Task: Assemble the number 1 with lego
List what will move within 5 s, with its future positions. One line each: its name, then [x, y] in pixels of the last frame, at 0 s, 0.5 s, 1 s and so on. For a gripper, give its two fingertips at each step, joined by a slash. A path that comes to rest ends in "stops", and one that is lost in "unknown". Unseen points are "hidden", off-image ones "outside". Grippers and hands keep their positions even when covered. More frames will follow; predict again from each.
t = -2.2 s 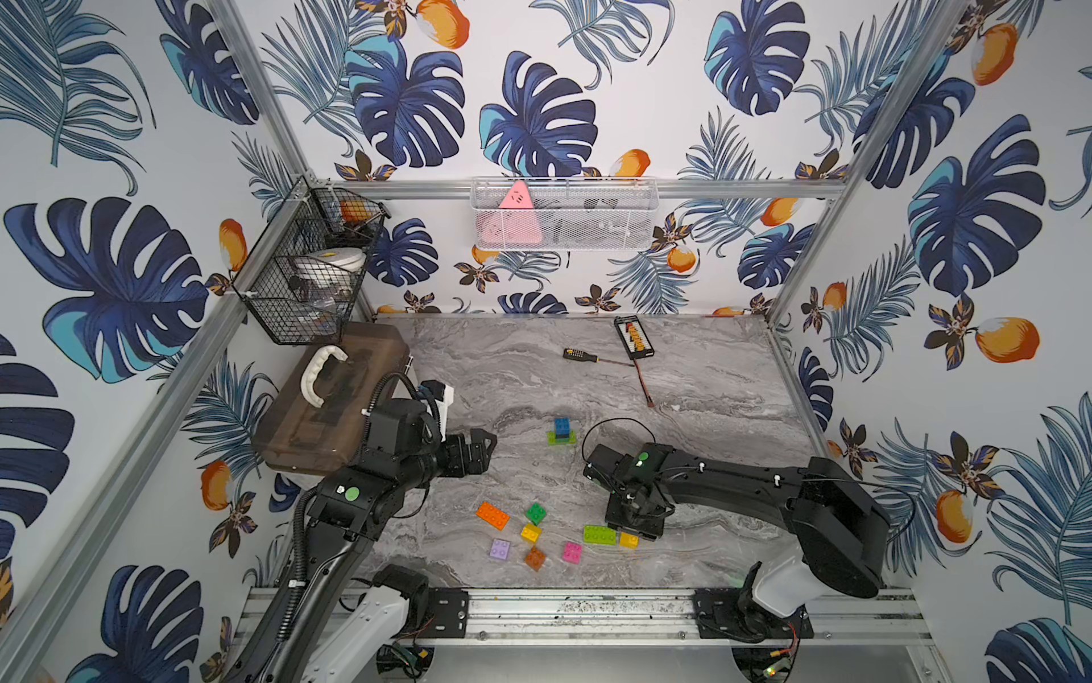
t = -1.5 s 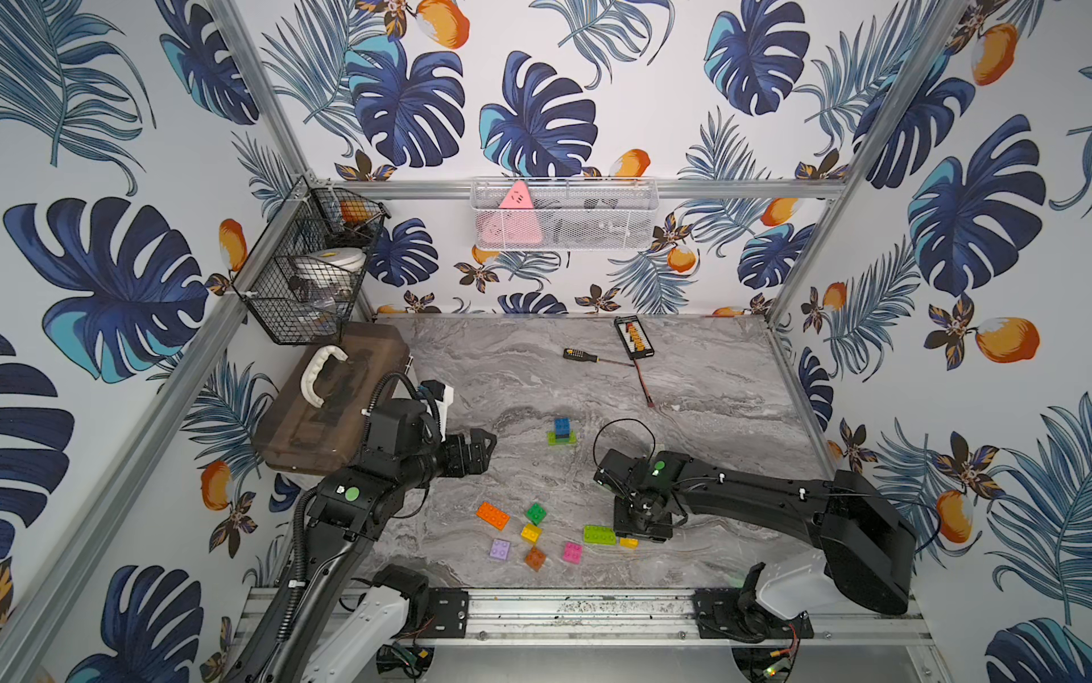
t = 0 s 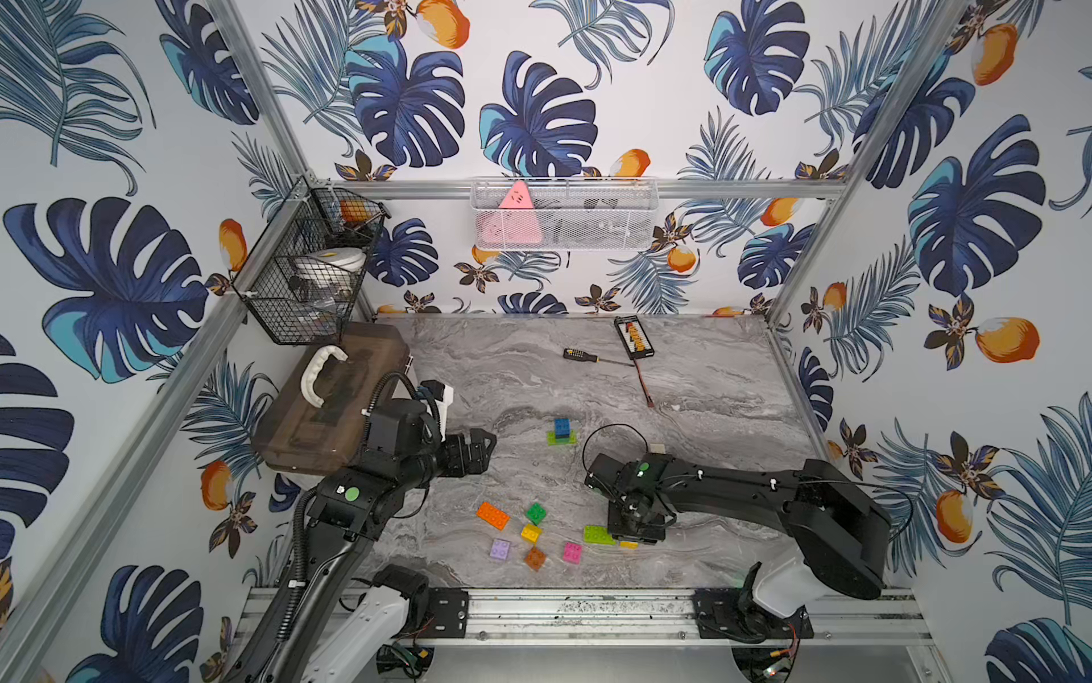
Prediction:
small yellow lego brick: [628, 540] [625, 521] [623, 502] [591, 427] [573, 419] [564, 418] stops
robot's right gripper: [621, 536]/[638, 538] [621, 536]/[637, 538] [616, 501]/[631, 503] [581, 421]/[596, 421] [561, 410]/[575, 408] [556, 415]/[569, 413] [556, 420]/[570, 418] [554, 419]/[568, 417] [554, 419]/[568, 417] [554, 420]/[568, 418] [548, 412]/[577, 413]

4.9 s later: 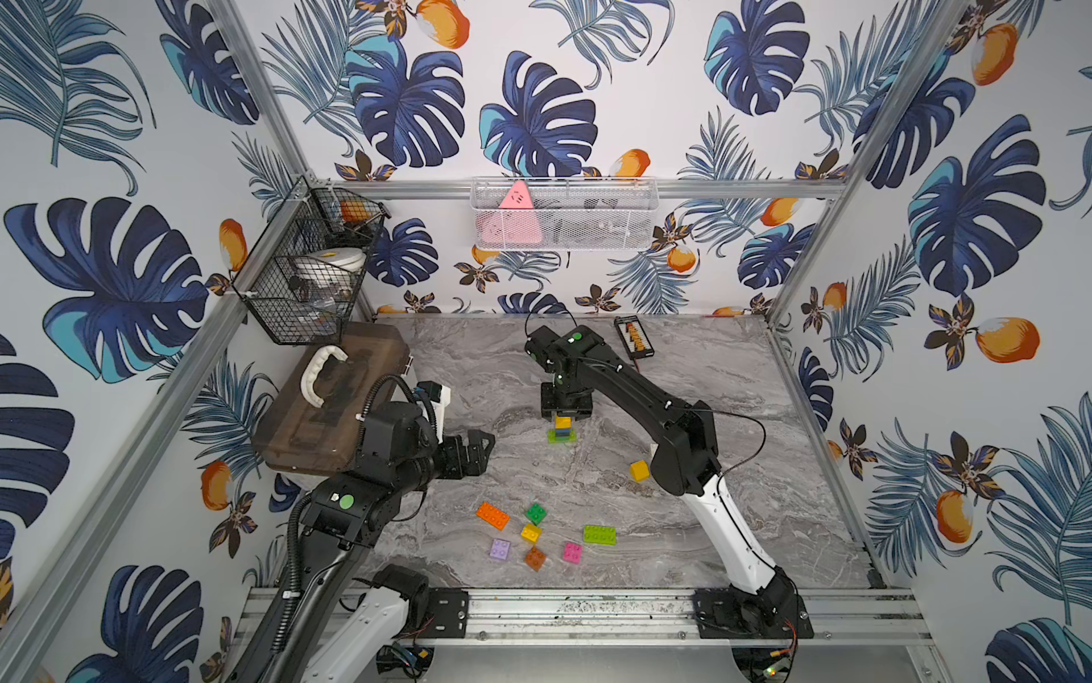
long lime green lego brick: [599, 534] [599, 534] [599, 534] [599, 534] [599, 534] [599, 534] [599, 509] [599, 480] stops
robot's left gripper: [450, 440]/[494, 439] [458, 443]/[501, 444] [476, 447]/[517, 449] stops
robot's right gripper: [550, 418]/[575, 418] [568, 406]/[602, 406] [628, 460]/[668, 462] [617, 523]/[659, 529] [581, 531]/[627, 538] [581, 534]/[621, 541] [584, 532]/[614, 537] [583, 481]/[612, 484] [585, 482]/[613, 483] [573, 470]/[615, 471] [644, 443]/[682, 457]

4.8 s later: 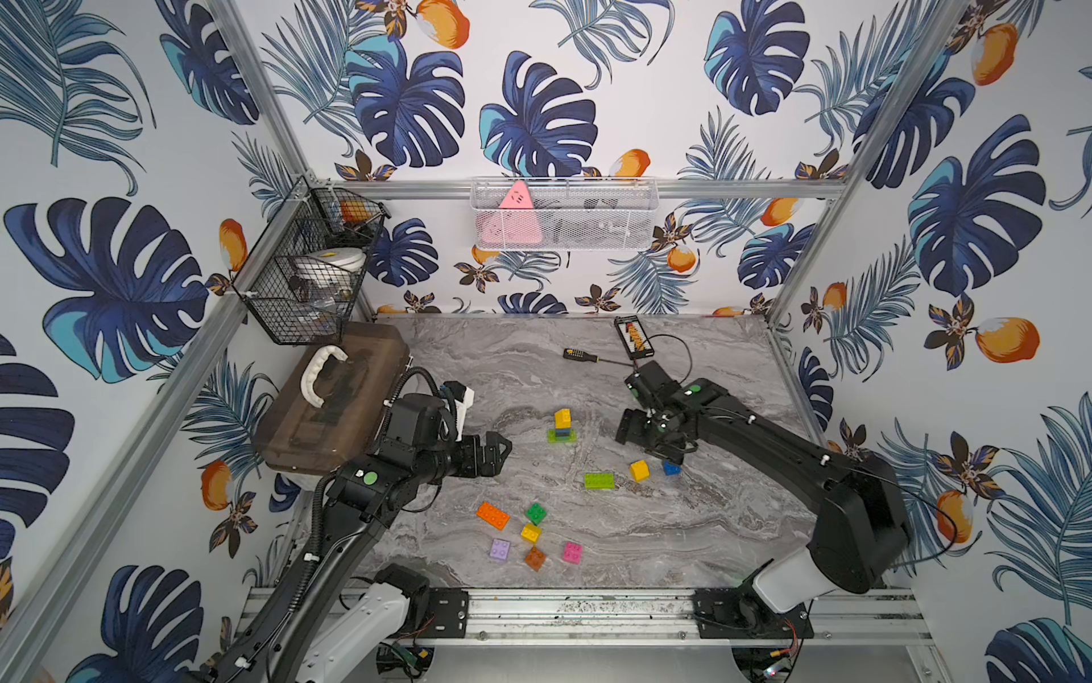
robot's right gripper: [621, 440]/[658, 455] [655, 462]/[692, 466] [664, 459]/[689, 461] [662, 462]/[686, 464] [662, 464]/[686, 468] [661, 468]/[685, 471] [665, 470]/[684, 472] [667, 468]/[682, 472] [664, 468]/[684, 473] [667, 465]/[684, 468] [670, 461]/[683, 463]

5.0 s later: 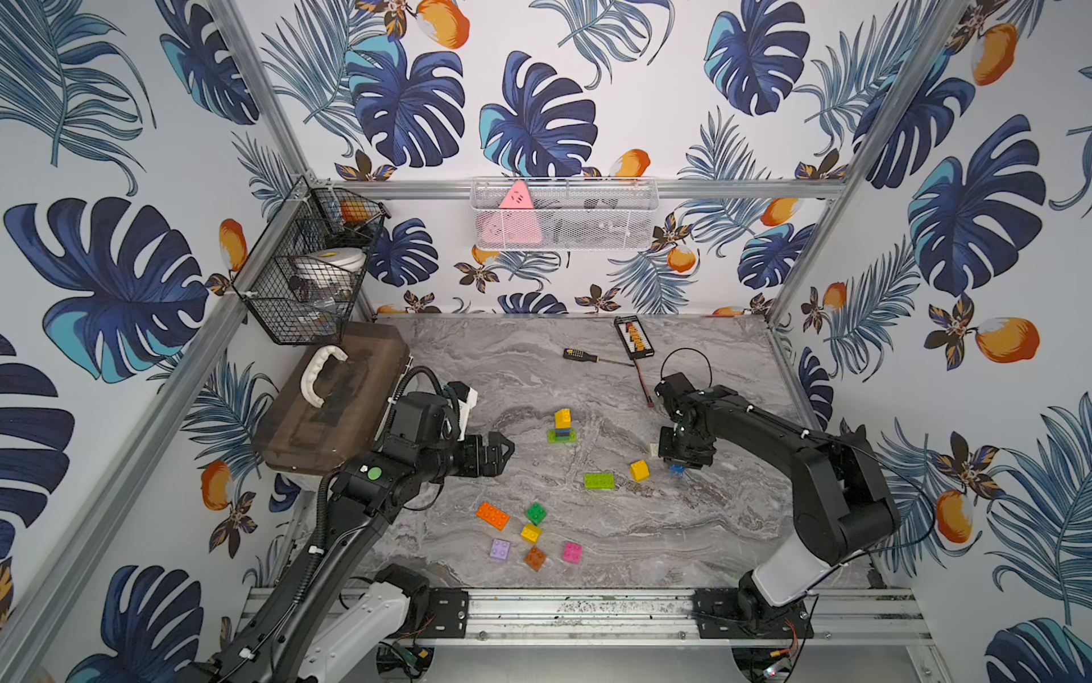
small blue lego brick: [677, 463] hidden hidden hidden hidden hidden hidden hidden [595, 464] stops
robot's right gripper: [670, 462]/[684, 465] [619, 456]/[634, 456] [596, 474]/[611, 472] [592, 478]/[605, 476] [594, 478]/[607, 476] [595, 475]/[608, 473] [595, 475]/[609, 474] [595, 471]/[609, 470] [596, 456]/[619, 455] [644, 436]/[674, 441] [647, 439]/[672, 444]

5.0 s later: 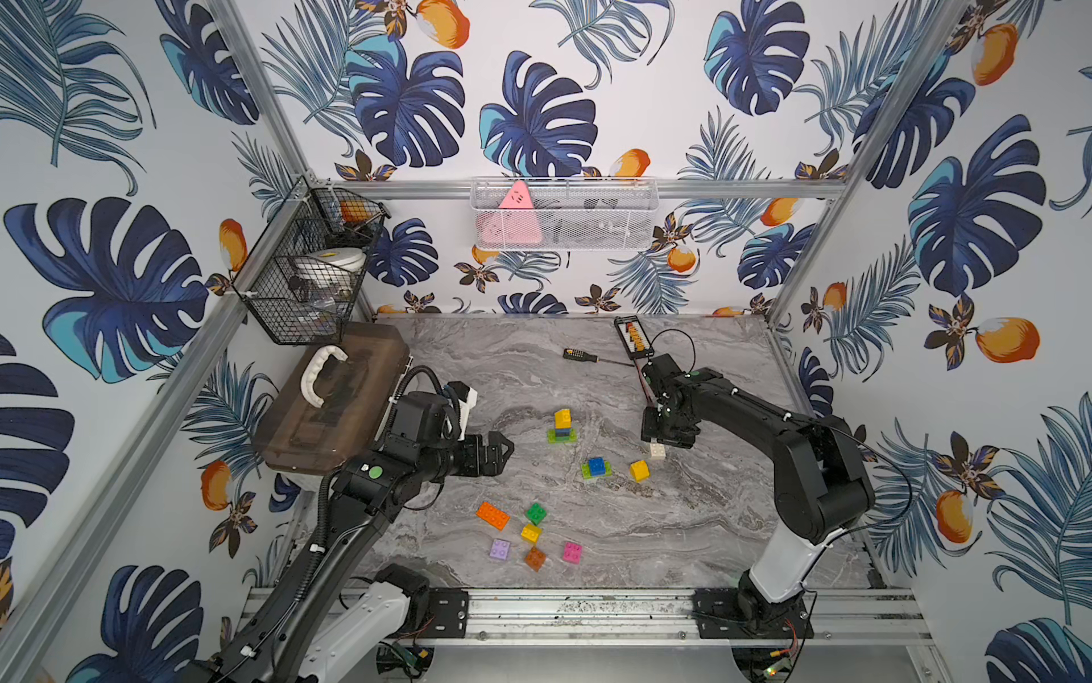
small white lego brick: [657, 451] [657, 451] [657, 451] [658, 452] [659, 452] [646, 440] [617, 450] [604, 459] stops
robot's right gripper: [647, 439]/[672, 444] [649, 447]/[671, 450] [651, 448]/[669, 451] [651, 450]/[669, 453] [654, 452]/[666, 454] [638, 436]/[652, 437] [599, 449]/[613, 448] [593, 462]/[607, 460] stops

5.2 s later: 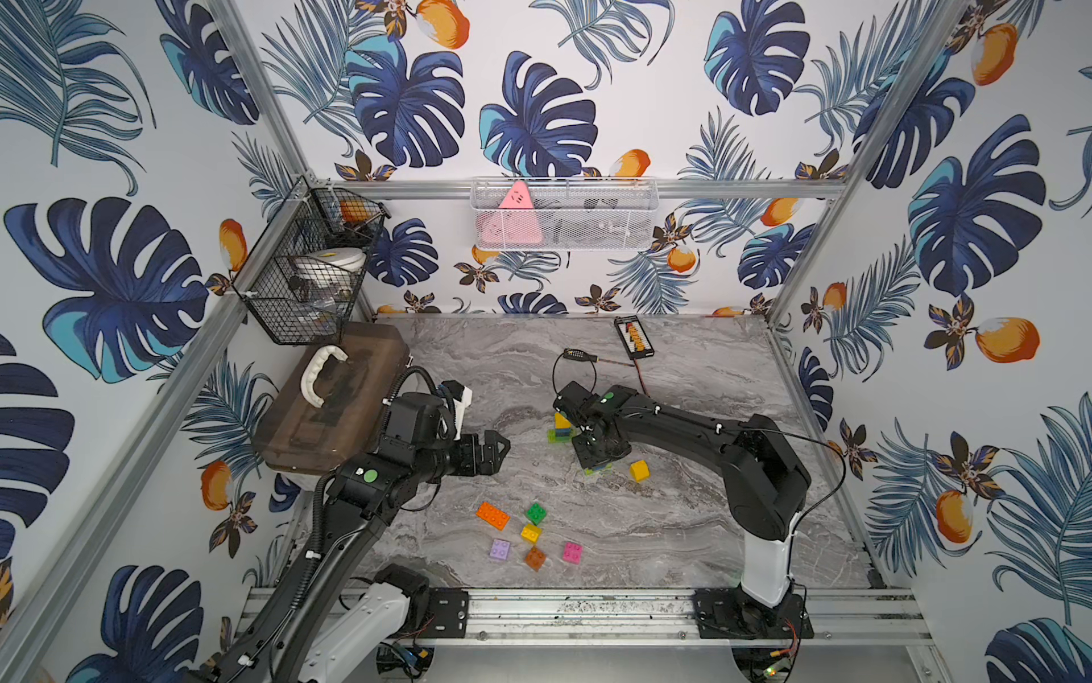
small pink lego brick: [572, 552] [572, 552] [572, 552] [572, 552] [572, 552] [572, 552] [572, 552] [572, 552] [577, 550] [607, 526] [609, 524]
robot's right gripper: [593, 460]/[605, 456] [593, 461]/[605, 456] [595, 461]/[608, 459] [594, 459]/[609, 459] [595, 454]/[625, 454] [587, 506]/[621, 508] [562, 537]/[589, 544] [561, 548]/[585, 555] [570, 545]/[587, 550] [600, 521]/[619, 525] [600, 518]/[624, 521]

